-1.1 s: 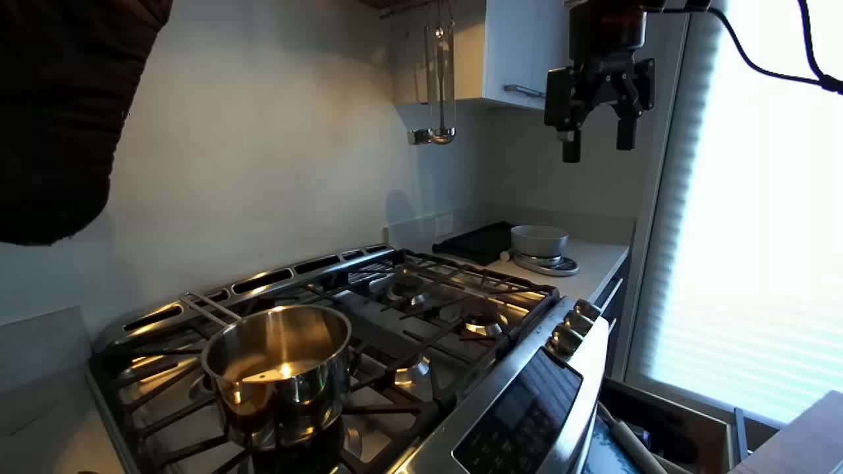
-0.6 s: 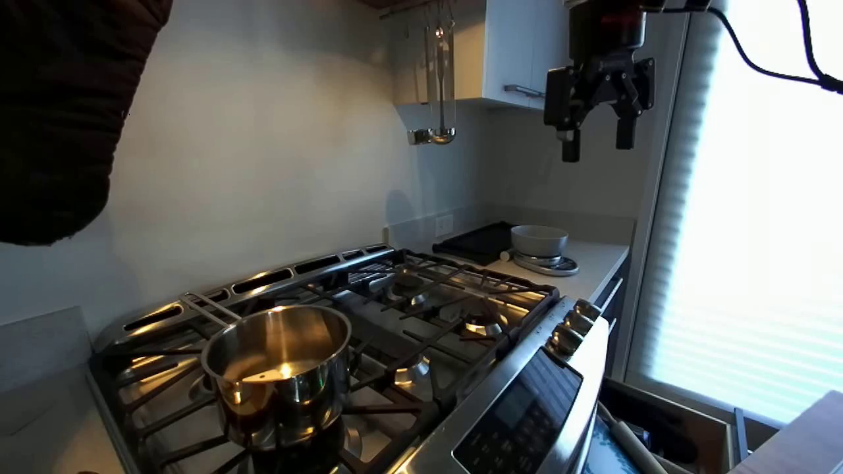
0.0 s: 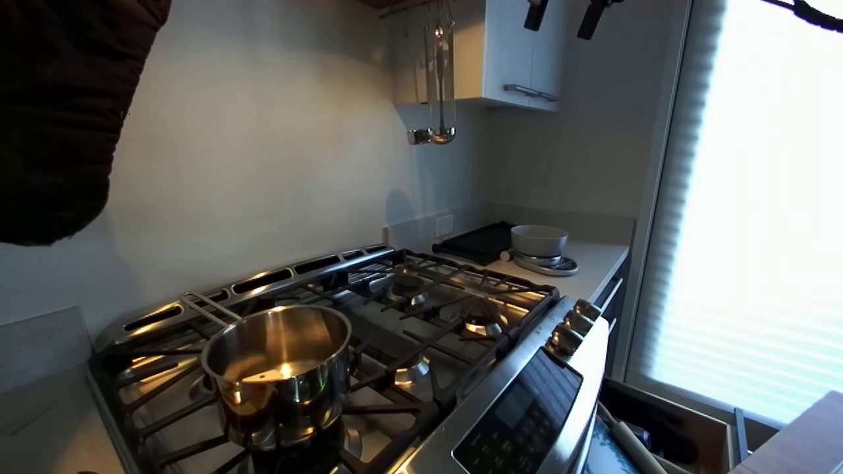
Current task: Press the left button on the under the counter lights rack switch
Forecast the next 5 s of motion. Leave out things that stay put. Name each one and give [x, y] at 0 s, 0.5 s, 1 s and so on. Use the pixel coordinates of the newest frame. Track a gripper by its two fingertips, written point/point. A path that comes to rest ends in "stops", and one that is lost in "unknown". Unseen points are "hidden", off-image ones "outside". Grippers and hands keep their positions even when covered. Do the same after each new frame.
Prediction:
gripper: [582, 41]/[533, 33] outside outside outside outside outside outside outside outside outside outside

